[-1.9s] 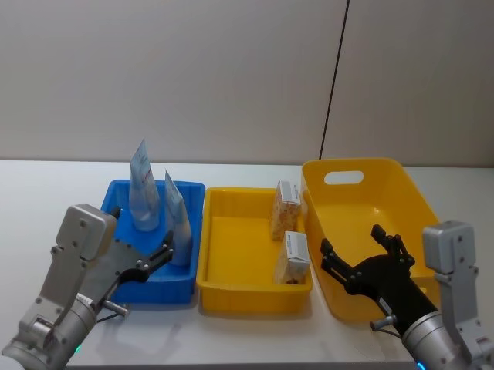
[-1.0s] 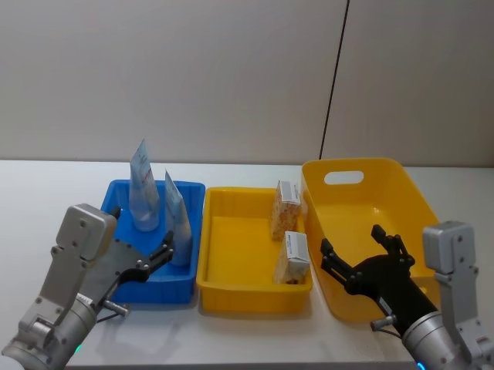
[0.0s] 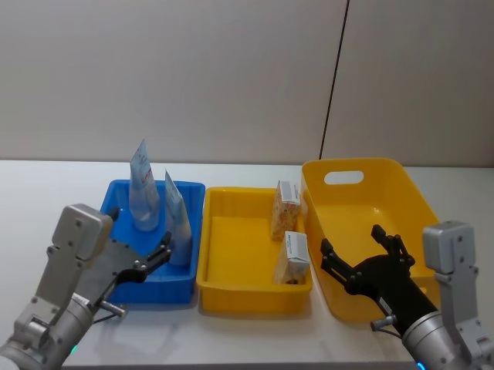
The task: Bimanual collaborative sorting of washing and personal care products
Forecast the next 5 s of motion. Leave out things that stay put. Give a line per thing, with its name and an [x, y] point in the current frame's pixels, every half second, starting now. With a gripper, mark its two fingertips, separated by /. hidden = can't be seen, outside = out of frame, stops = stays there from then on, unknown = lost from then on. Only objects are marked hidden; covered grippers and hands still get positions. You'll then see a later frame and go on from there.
robot's left gripper: [118, 211]/[167, 235] [100, 215]/[151, 237] [117, 215]/[165, 233] [150, 219]/[193, 236] [155, 222]/[197, 237] [153, 211]/[195, 224] [161, 205]/[202, 214] [166, 206]/[207, 212] [168, 208]/[208, 214] [175, 209]/[203, 213] [180, 211]/[198, 213]

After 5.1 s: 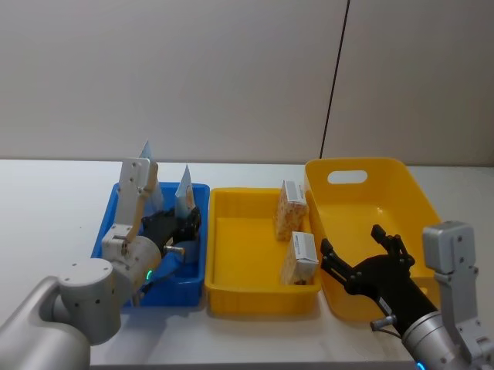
light blue and white cleanser tube: [187, 218] [177, 210] [163, 188] [185, 179] [217, 180] [255, 187] [276, 195] [283, 197] stops
robot's left gripper: [180, 210]/[197, 213] [170, 197]/[181, 199] [157, 179]/[168, 182] [176, 167]/[186, 171] [213, 165]/[222, 169] [254, 175]/[261, 180] [277, 183]/[284, 188] [284, 185]/[290, 190] stops
robot's right gripper: [324, 241]/[373, 226] [324, 241]/[373, 226] [324, 241]/[373, 226] [324, 241]/[373, 226] [324, 241]/[373, 226] [316, 239]/[365, 223] [302, 231]/[350, 213] [300, 243]/[345, 218] [293, 251]/[335, 219] [283, 250]/[324, 216] [271, 247]/[312, 214]

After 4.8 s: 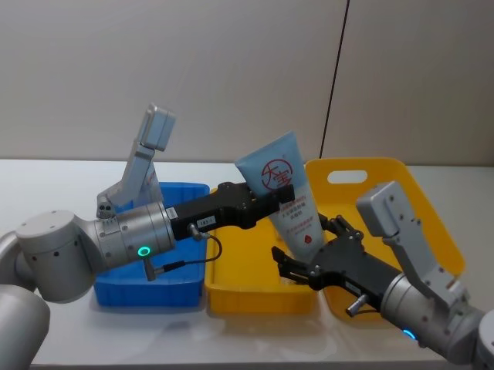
light blue and white cleanser tube: [285, 197] [285, 197] [284, 197] [286, 198] [304, 189] [349, 169] [407, 156] [425, 170] [416, 191] [407, 213] [397, 227]
robot's left gripper: [286, 186]/[292, 191] [286, 186]/[292, 191] [286, 186]/[292, 191] [286, 184]/[296, 193] [280, 179]/[302, 198] stops
robot's right gripper: [274, 250]/[315, 216] [269, 240]/[308, 210] [273, 231]/[299, 212] [275, 229]/[296, 213] [288, 220]/[309, 208] [332, 202]/[354, 192] [386, 183]/[409, 178] [403, 197]/[425, 196] [401, 207]/[422, 207] [392, 209]/[427, 210] [385, 211]/[435, 212]

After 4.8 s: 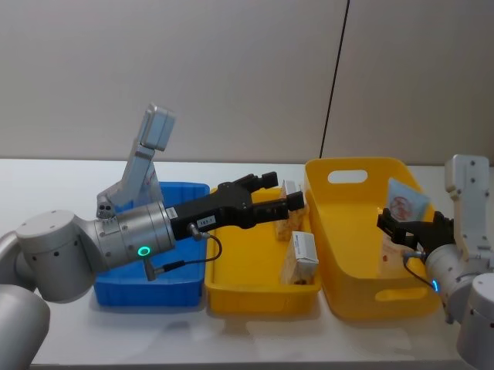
light blue and white cleanser tube: [401, 226] [389, 229] [365, 233] [349, 235] stops
robot's left gripper: [278, 179]/[303, 199] [278, 179]/[303, 199] [278, 179]/[303, 199] [277, 179]/[302, 200] [250, 194]/[281, 217] [217, 204]/[253, 228] [183, 210]/[223, 234] [149, 211]/[194, 236] [121, 210]/[171, 235] stops
robot's right gripper: [386, 210]/[434, 211] [385, 211]/[435, 212] [377, 195]/[426, 196] [371, 181]/[419, 181] [350, 205]/[400, 198] [325, 238]/[375, 224] [324, 241]/[373, 226] [320, 242]/[369, 226] [308, 237]/[357, 223] [291, 249]/[340, 236] [278, 269]/[326, 255]

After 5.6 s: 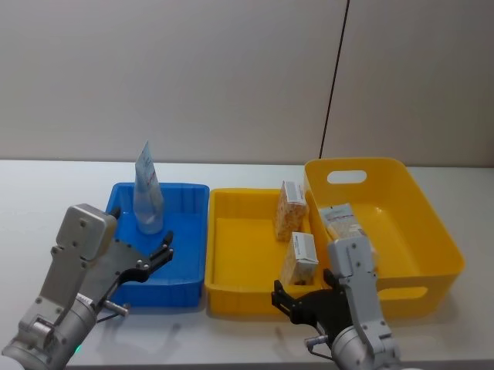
small patterned carton with white top: [299, 261] [299, 261] [299, 261] [299, 261] [299, 261] [299, 261] [299, 261] [299, 261] [297, 259] [294, 246] [304, 204]
robot's right gripper: [276, 283]/[323, 270] [277, 283]/[324, 272] [281, 274]/[329, 265] [286, 267]/[335, 261] [280, 263]/[328, 257] [273, 259]/[320, 253] [275, 258]/[323, 252] [281, 255]/[321, 251] [291, 254]/[311, 252] [295, 243]/[306, 242] [299, 199]/[310, 199]

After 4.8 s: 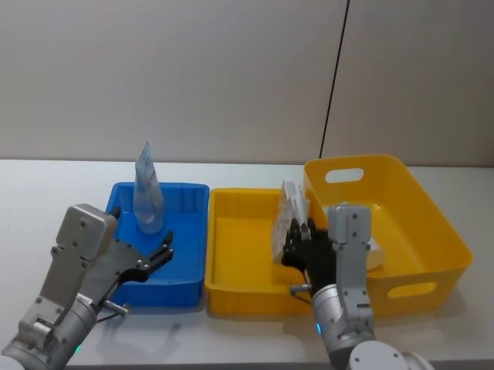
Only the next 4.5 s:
small patterned carton with white top: [291, 230] [324, 165] [361, 113] [413, 113] [423, 145] [412, 188] [398, 233] [400, 242] [402, 250] [404, 259]
robot's right gripper: [295, 220]/[306, 220] [312, 163]/[323, 163] [382, 100]/[394, 102] [435, 99]/[448, 102] [437, 132]/[449, 133] [421, 182]/[433, 182] [403, 218]/[414, 218] [388, 228]/[418, 227] [378, 230]/[427, 228] [379, 201]/[429, 202]

